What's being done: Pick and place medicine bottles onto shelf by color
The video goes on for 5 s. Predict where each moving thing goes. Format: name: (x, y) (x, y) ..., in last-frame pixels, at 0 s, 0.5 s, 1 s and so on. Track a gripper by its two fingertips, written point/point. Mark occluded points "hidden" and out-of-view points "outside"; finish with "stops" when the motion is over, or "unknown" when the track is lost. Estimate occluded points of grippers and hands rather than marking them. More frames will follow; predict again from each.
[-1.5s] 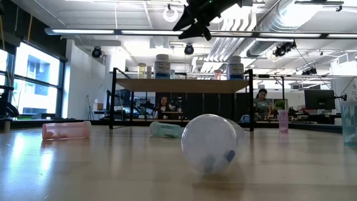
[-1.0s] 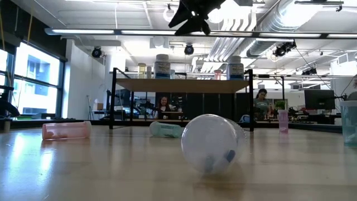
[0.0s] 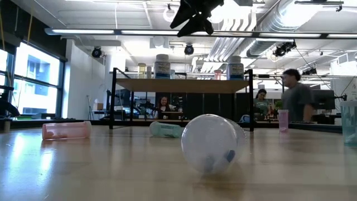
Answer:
white pill bottle: hidden hidden (74, 36) (97, 34) (117, 41) (123, 52) (129, 63) (133, 72) stops
robot's left gripper: outside outside (76, 35)/(75, 29) (96, 33)/(99, 31) (116, 39)/(120, 38) (134, 55)/(138, 54) (137, 68)/(141, 67) (133, 70)/(137, 69) (133, 73)/(137, 72) stops
robot's right gripper: (171, 28)/(177, 36) (172, 30)/(178, 37) (181, 33)/(187, 39) (189, 41)/(195, 46) (193, 45)/(198, 49) (195, 47)/(201, 51) (195, 47)/(201, 51) (195, 47)/(201, 51) (195, 47)/(201, 51) (195, 47)/(201, 51) (199, 43)/(205, 47)

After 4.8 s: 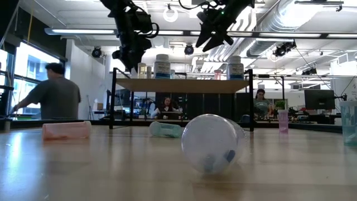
translucent teal pill bottle: (350, 123) (350, 123) (350, 123) (350, 123) (350, 123) (350, 123) (350, 123) (350, 123) (350, 123) (350, 121) (350, 116)
robot's left gripper: (133, 74)/(138, 73) (132, 72)/(138, 71) (130, 60)/(137, 57) (121, 45)/(127, 40) (114, 48)/(118, 38) (113, 37)/(113, 22) (109, 32)/(107, 15) (109, 32)/(108, 16) (109, 32)/(108, 16) (110, 33)/(109, 17) (111, 34)/(111, 19)
robot's right gripper: (196, 47)/(203, 51) (204, 38)/(210, 43) (206, 37)/(211, 42) (211, 35)/(216, 42) (210, 22)/(217, 32) (258, 25)/(268, 32) (313, 44)/(322, 47) (338, 75)/(350, 75) (344, 102)/(356, 101) (351, 112)/outside (351, 102)/outside

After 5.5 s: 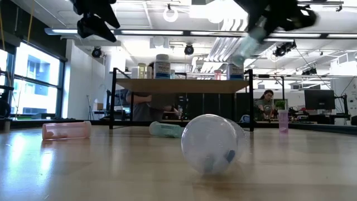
translucent teal pill bottle: (249, 47) (233, 40) (218, 34) (211, 40) (212, 52) (215, 60) (220, 66) (222, 71) (222, 71) stops
robot's left gripper: (115, 41)/(118, 29) (118, 47)/(122, 38) (117, 53)/(123, 46) (115, 55)/(122, 49) (118, 53)/(124, 47) (121, 51)/(127, 45) (125, 47)/(132, 40) stops
robot's right gripper: (250, 35)/(258, 43) (205, 16)/(210, 22) (211, 22)/(215, 25) (212, 36)/(215, 39) (212, 46)/(214, 49) (217, 52)/(217, 53) (223, 60)/(222, 61) (224, 64)/(223, 66) stops

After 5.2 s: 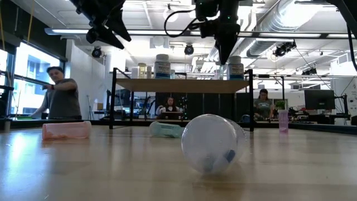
translucent pink pill bottle: (67, 130) (67, 130) (67, 130) (67, 130) (67, 130) (67, 130) (67, 130) (66, 130) (101, 101) (143, 47) (170, 6)
robot's left gripper: (124, 49)/(130, 42) (115, 52)/(119, 45) (108, 49)/(110, 40) (91, 43)/(91, 28) (66, 78)/(65, 70) (66, 110)/(63, 107) (58, 134)/(53, 136) (54, 135)/(51, 135) (79, 119)/(76, 117) (148, 45)/(148, 39) (170, 15)/(170, 9)
robot's right gripper: (223, 65)/(222, 67) (224, 60)/(225, 61) (221, 52)/(223, 54) (210, 25)/(212, 29) (209, 12)/(212, 18) (207, 7)/(211, 14) (207, 7)/(210, 14) (206, 7)/(209, 14) (206, 3)/(209, 11) outside outside

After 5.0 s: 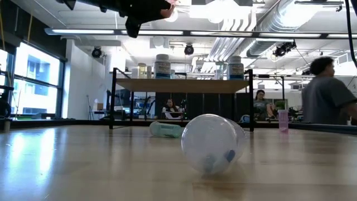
translucent pink pill bottle: (170, 6) (170, 1) hidden hidden (170, 1) (169, 1) (175, 9) (188, 31) (188, 55) (185, 70) (186, 73)
robot's left gripper: (170, 15)/(170, 9) outside outside outside outside (171, 2)/outside (165, 17)/(171, 10) (161, 25)/(168, 20) (157, 31)/(164, 27) stops
robot's right gripper: outside outside outside outside outside outside outside/(176, 1) (186, 18)/(188, 22) (186, 49)/(188, 52) (182, 65)/(183, 67) (183, 70)/(185, 72)

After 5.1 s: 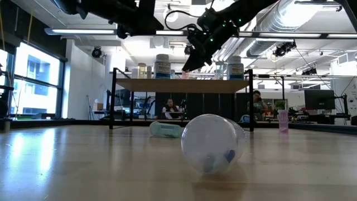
robot's left gripper: (157, 32)/(164, 29) (156, 37)/(163, 34) (156, 37)/(163, 34) (156, 38)/(162, 36) (156, 39)/(162, 37) (155, 40)/(162, 38) stops
robot's right gripper: (183, 71)/(185, 72) (185, 69)/(188, 71) (192, 52)/(195, 55) (215, 44)/(219, 46) (235, 54)/(240, 56) (254, 57)/(260, 58) (271, 52)/(280, 54) (282, 62)/(291, 63) (284, 87)/(296, 90) (277, 96)/(287, 100) (278, 104)/(288, 106)

